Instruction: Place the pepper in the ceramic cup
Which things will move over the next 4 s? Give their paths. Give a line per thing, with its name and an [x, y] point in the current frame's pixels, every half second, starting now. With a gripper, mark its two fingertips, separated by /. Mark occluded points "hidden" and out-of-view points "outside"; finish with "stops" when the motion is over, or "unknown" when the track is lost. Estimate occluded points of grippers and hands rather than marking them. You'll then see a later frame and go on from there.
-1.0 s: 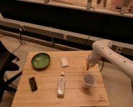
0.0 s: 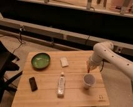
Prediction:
red chili pepper: [88, 67] [88, 67] [90, 64] [90, 67] [90, 70] [90, 72] [90, 73] [90, 75] [89, 73]
robot's right gripper: [91, 71]/[89, 70] [91, 70]/[89, 70] [94, 68]/[92, 68] [95, 74]/[93, 74] [95, 78]/[92, 78] [95, 77]/[91, 76] [94, 77]/[91, 77] [97, 80]/[89, 78] [95, 78]/[89, 77]

